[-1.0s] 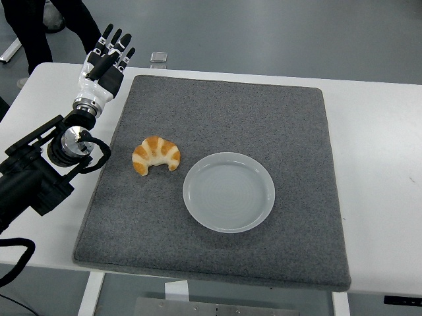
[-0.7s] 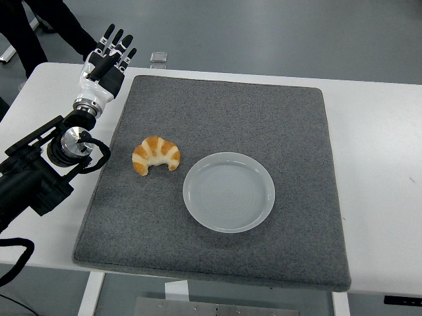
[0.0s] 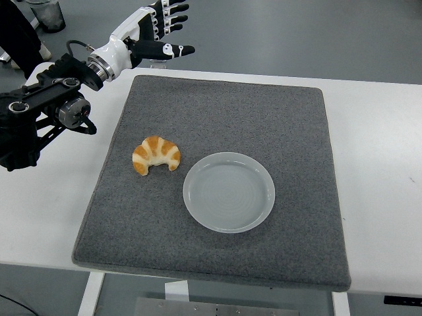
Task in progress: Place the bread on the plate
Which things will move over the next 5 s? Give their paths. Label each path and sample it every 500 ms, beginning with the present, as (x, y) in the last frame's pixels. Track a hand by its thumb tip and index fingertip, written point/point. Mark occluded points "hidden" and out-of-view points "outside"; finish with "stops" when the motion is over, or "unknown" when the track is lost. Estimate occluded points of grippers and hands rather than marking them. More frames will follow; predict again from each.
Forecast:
croissant bread: (156, 154) (156, 154) (156, 154) (156, 154) (156, 154) (156, 155) (146, 149) (154, 106) (180, 68) (222, 98) (231, 148)
black and white robot hand: (194, 49)/(185, 0) (175, 131)/(198, 84) (157, 166)/(193, 129) (151, 167)/(187, 132) (153, 175)/(189, 142) (157, 171)/(184, 150) (155, 161)/(172, 152) (164, 118)/(181, 109) (191, 81)/(210, 73) (231, 114)/(255, 109) (239, 164)/(262, 162)

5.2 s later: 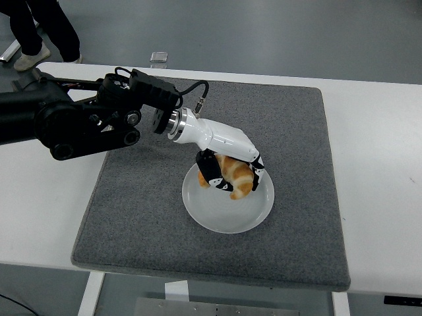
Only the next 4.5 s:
croissant bread: (226, 174) (214, 185) (210, 186) (212, 188) stops
black and white robot hand: (233, 190)/(254, 190) (220, 199)/(239, 200) (215, 199)/(234, 200) (218, 201)/(237, 202) (215, 204)/(256, 193) (236, 172)/(289, 137) (240, 63)/(248, 36) (186, 15)/(170, 1) (117, 13)/(100, 5) (117, 38)/(102, 34)

